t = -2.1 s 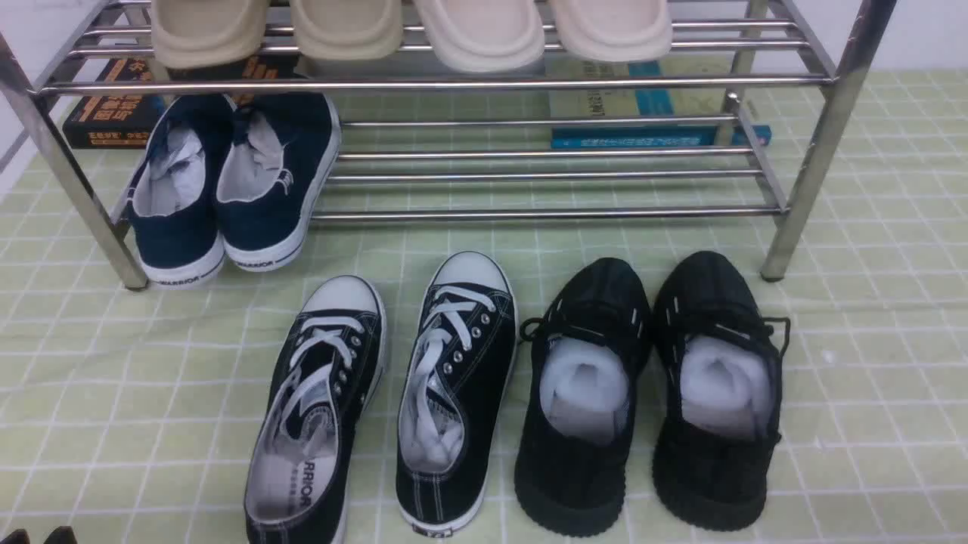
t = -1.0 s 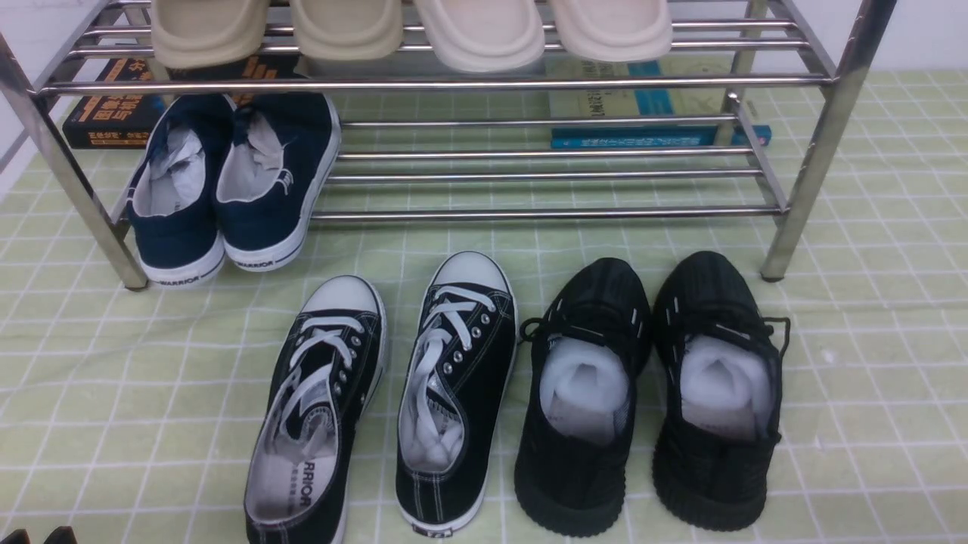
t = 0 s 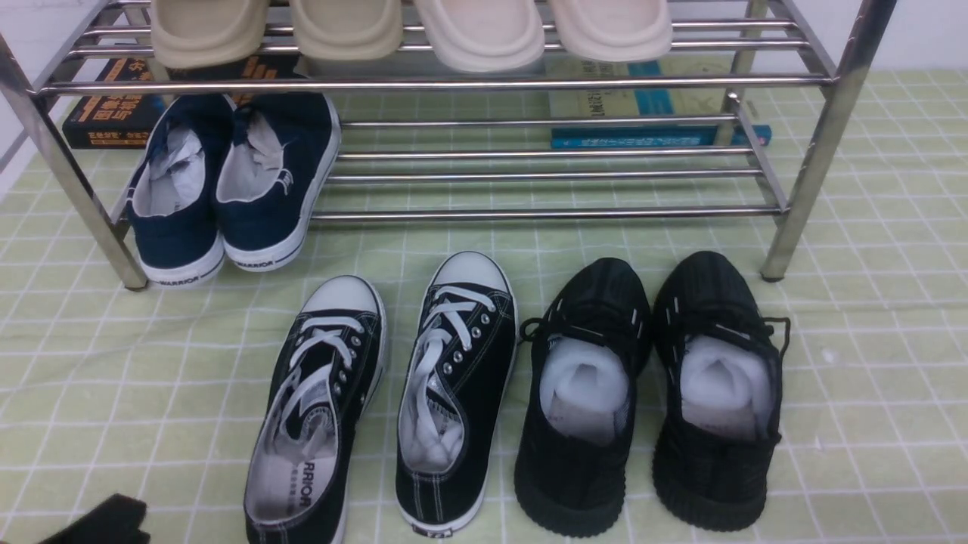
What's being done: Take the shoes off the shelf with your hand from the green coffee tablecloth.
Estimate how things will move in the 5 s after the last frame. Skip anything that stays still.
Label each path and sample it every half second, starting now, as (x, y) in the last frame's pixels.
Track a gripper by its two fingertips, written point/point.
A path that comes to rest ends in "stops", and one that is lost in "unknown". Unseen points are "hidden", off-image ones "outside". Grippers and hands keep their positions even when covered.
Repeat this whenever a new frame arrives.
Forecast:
navy slip-on shoe: (181, 190) (181, 190) (181, 190) (181, 190) (181, 190) (151, 224) (113, 267) (70, 352) (74, 381) (93, 385) (103, 400)
robot's left gripper: outside/(74, 534) (25, 482)/(26, 469) outside/(34, 343) (73, 178)/(129, 166) (127, 194)/(177, 191) (167, 216)/(191, 214) (72, 237)/(78, 236) outside outside (40, 404)/(47, 403) (27, 416)/(35, 415)

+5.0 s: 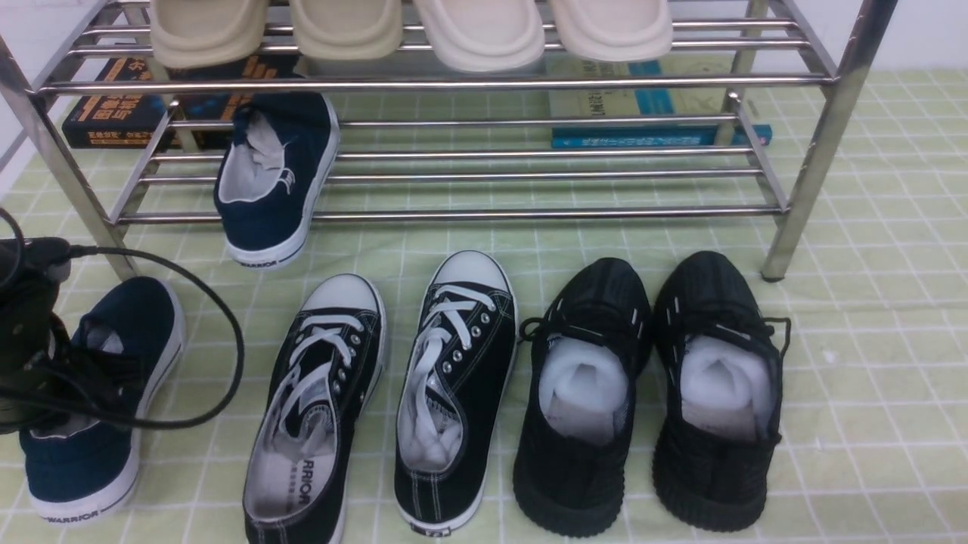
navy slip-on shoe: (275, 177) (275, 177) (275, 177) (275, 177) (275, 177) (274, 177) (256, 193) (196, 271) (188, 349) (190, 341) (195, 358)
robot's left gripper: (27, 416)/(35, 415) outside/(3, 398) (31, 446)/(31, 446) (113, 338)/(138, 328) (176, 187)/(231, 166) (215, 195)/(257, 178) (239, 208)/(242, 207) (139, 264)/(143, 263) (136, 361)/(140, 360) (138, 353)/(142, 352) (138, 366)/(144, 365)

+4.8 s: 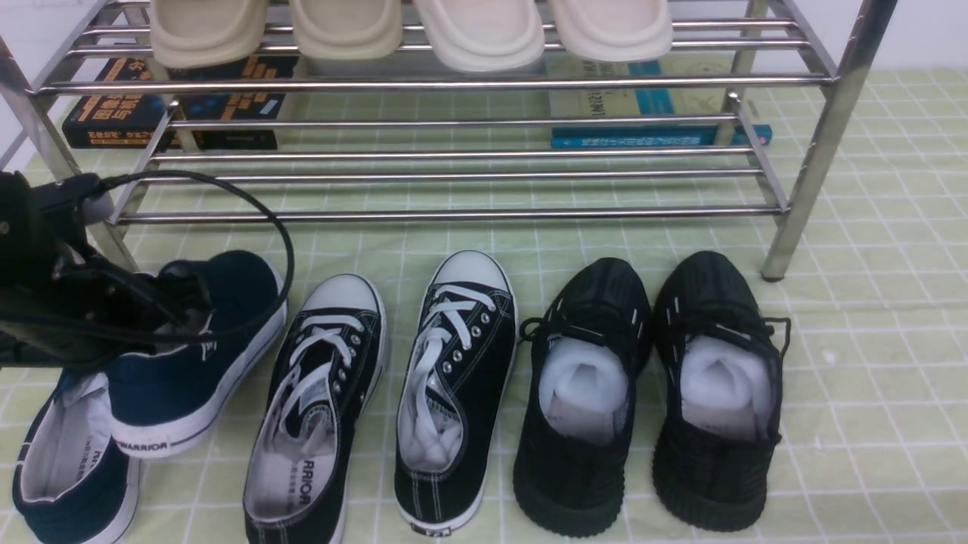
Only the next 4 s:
navy slip-on shoe: (194, 352) (198, 366) (202, 380) (206, 394) stops
robot's left gripper: (141, 359)/(145, 358) (118, 388)/(157, 378) (17, 341)/(80, 327) outside outside outside outside stops

